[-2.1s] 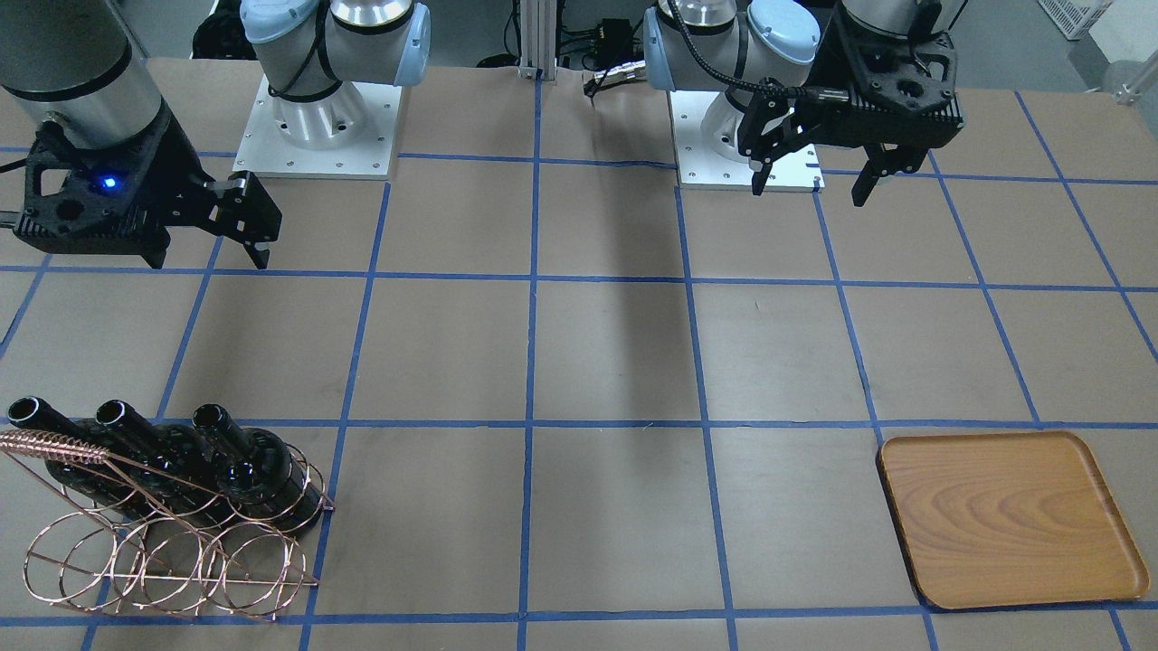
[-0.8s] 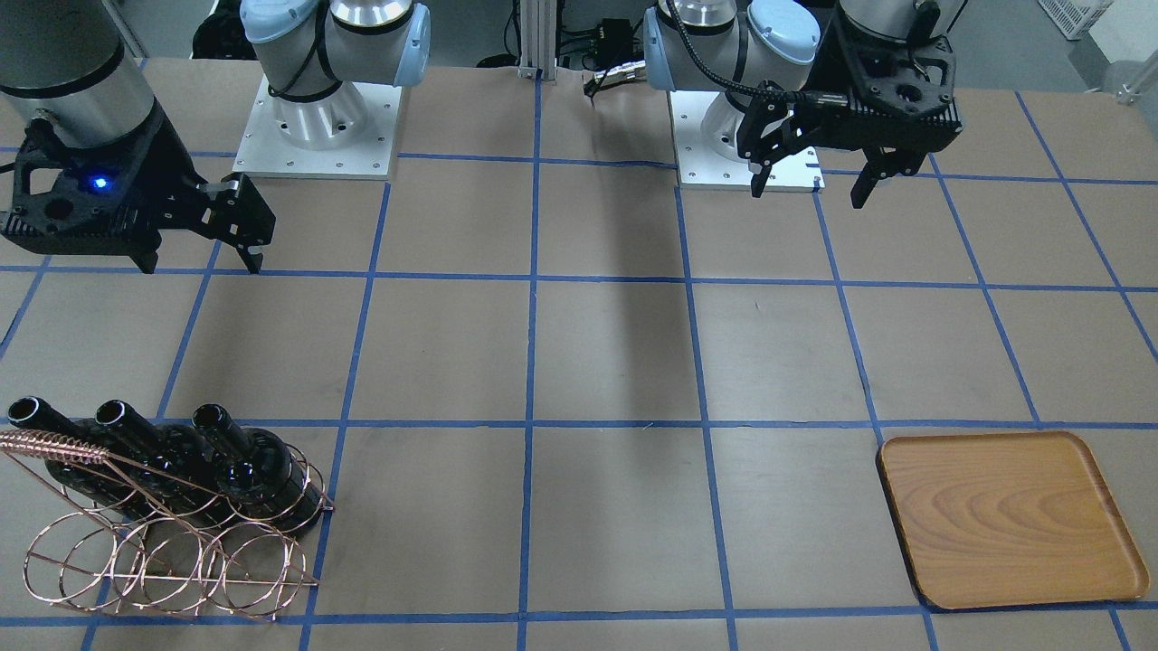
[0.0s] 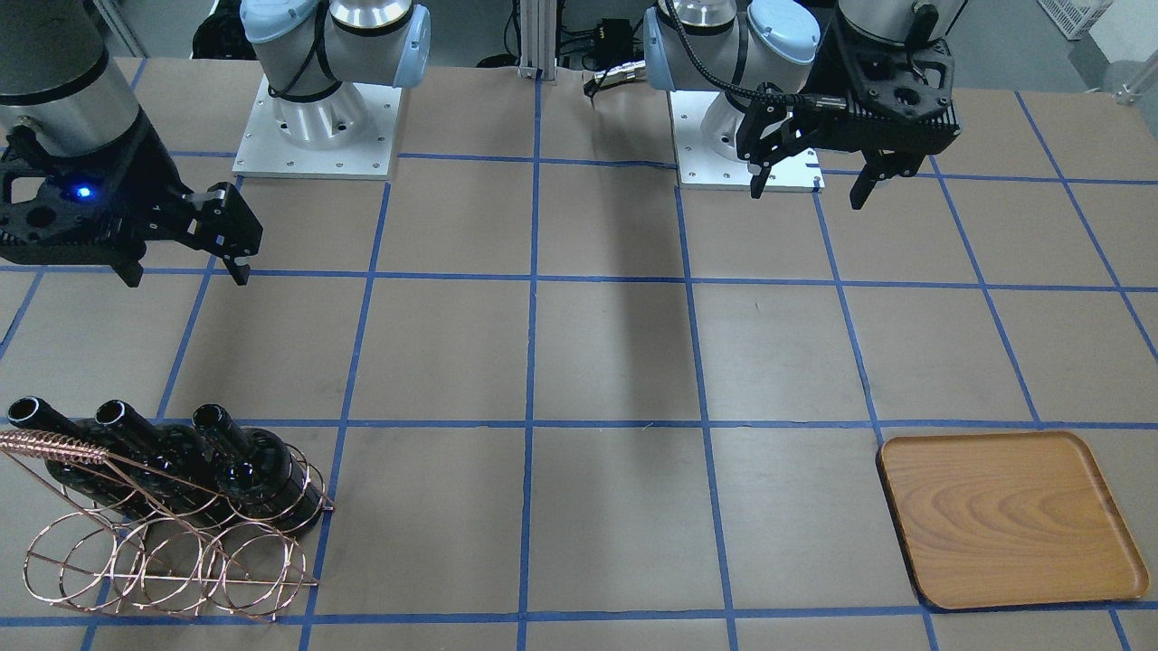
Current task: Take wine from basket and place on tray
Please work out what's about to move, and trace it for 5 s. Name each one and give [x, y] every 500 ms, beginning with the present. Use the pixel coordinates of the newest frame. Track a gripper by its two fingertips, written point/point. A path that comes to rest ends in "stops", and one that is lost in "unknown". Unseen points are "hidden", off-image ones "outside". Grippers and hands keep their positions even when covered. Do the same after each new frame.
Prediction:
dark wine bottle: [170, 463] [170, 463] [170, 463] [170, 463] [170, 463] [170, 463] [170, 463] [167, 462] [162, 454] [145, 406] [225, 371]
robot's right gripper: [239, 275]/[137, 274] [204, 321]/[98, 331] [176, 358]/[75, 371] [170, 393]/[88, 405] [164, 415]/[96, 425] [161, 419]/[102, 427] [160, 419]/[105, 426] [150, 419]/[114, 424] [132, 414]/[95, 419] [111, 348]/[69, 353] [123, 263]/[80, 268]

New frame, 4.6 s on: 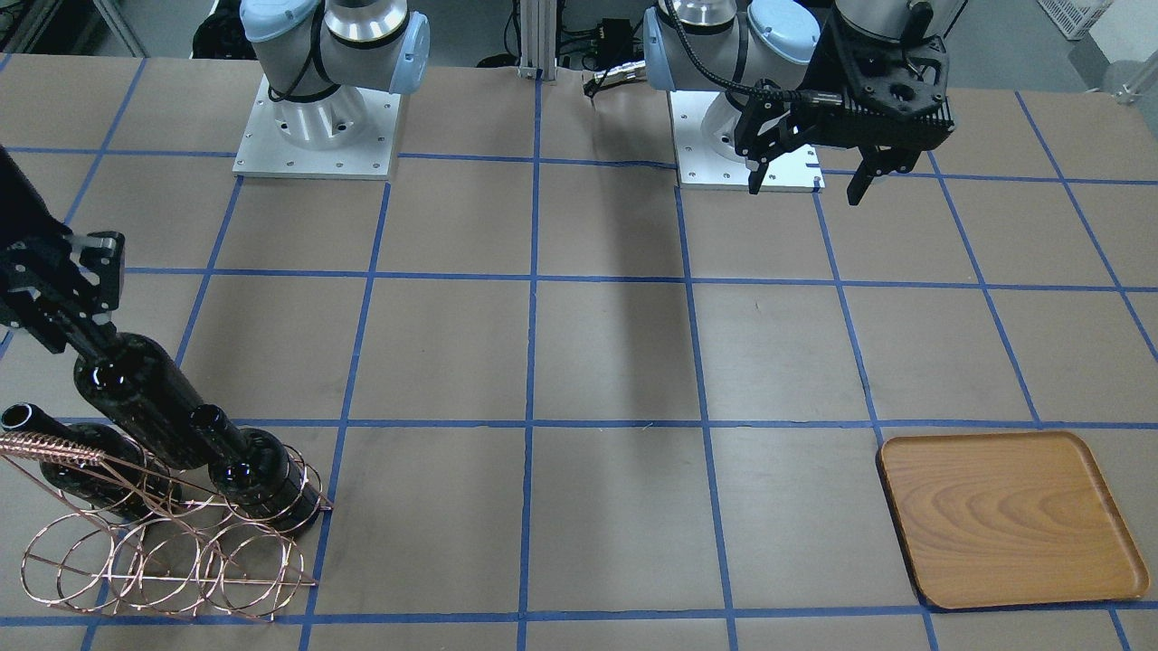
dark wine bottle: [141, 394] [254, 363] [366, 331] [456, 312] [519, 305] [583, 299] stops
robot's right gripper: [110, 320]/[67, 326] [146, 258]/[103, 262] [319, 259]/[281, 259] [495, 272]/[463, 270] [572, 268]/[545, 265] [585, 257]/[560, 254] [607, 259]/[551, 252] [594, 275]/[516, 265] [471, 321]/[380, 315] [371, 334]/[275, 328] [350, 280]/[253, 276]

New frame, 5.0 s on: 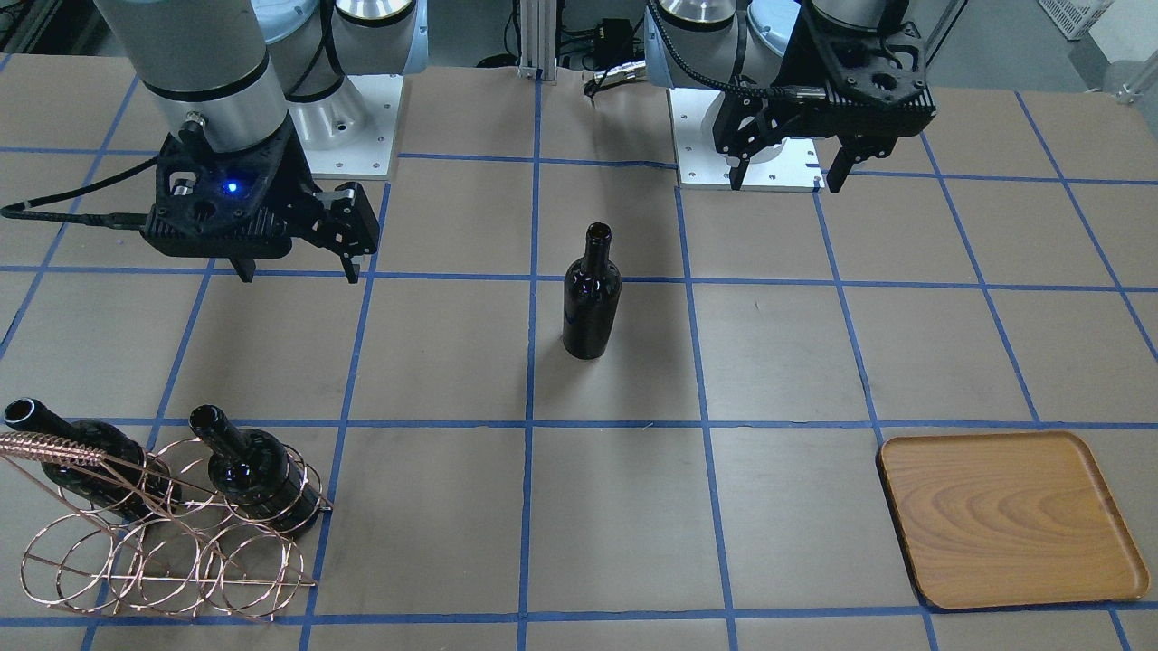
dark wine bottle: [590, 302] [590, 302] [590, 302] [590, 302] [590, 302] [590, 302] [590, 302] [590, 302] [597, 302] [648, 298] [728, 299]
robot's left gripper: [832, 177]/[739, 177] [813, 175]/[721, 177] [720, 167]/[633, 174] [675, 185]/[593, 191] [643, 205]/[566, 209] [640, 215]/[564, 218] [639, 216]/[566, 220] [635, 219]/[571, 222] [616, 223]/[588, 224] [636, 218]/[608, 219] [748, 209]/[716, 209]
robot's right gripper: [351, 274]/[254, 270] [353, 250]/[260, 246] [352, 250]/[258, 246] [347, 253]/[253, 247] stops

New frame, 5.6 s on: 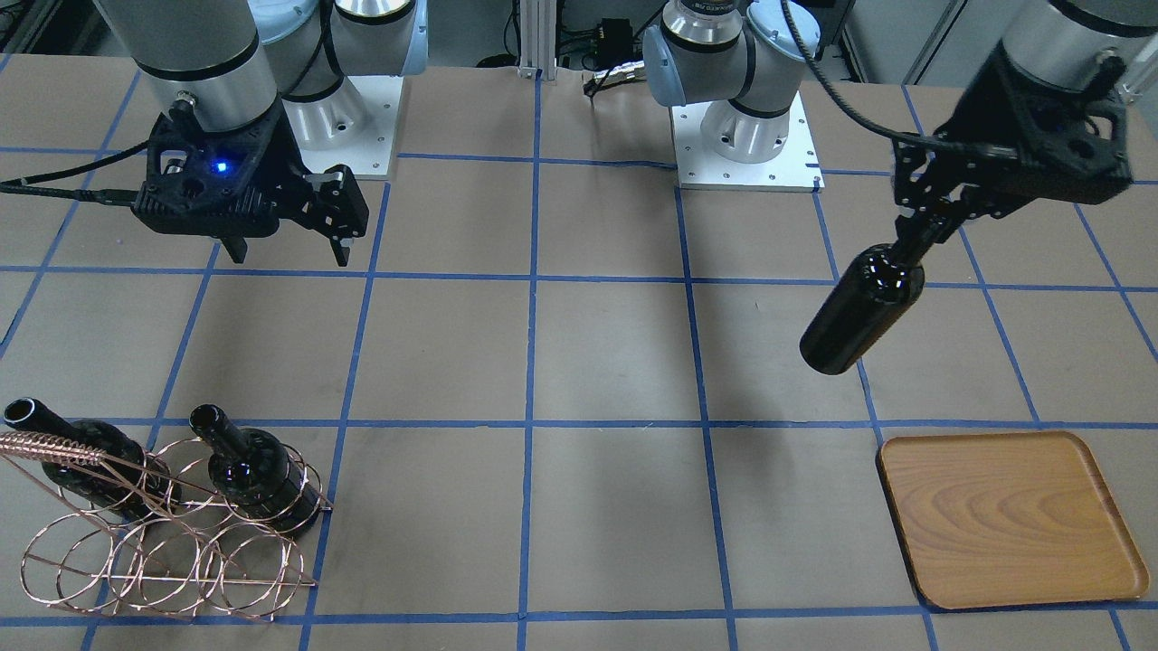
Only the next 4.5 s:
dark wine bottle: [867, 304] [959, 362] [1040, 425] [1068, 466] [1065, 472] [1061, 469] stops
robot's left gripper: [927, 224]/[893, 220] [1056, 288]/[1023, 287] [1146, 367]/[1113, 368] [1156, 400]/[1126, 402] [1154, 405]/[1125, 406] [1150, 401]/[1121, 403] [1143, 398]/[1115, 399] outside/[1105, 393] outside/[1100, 345] [1004, 294]/[902, 292]

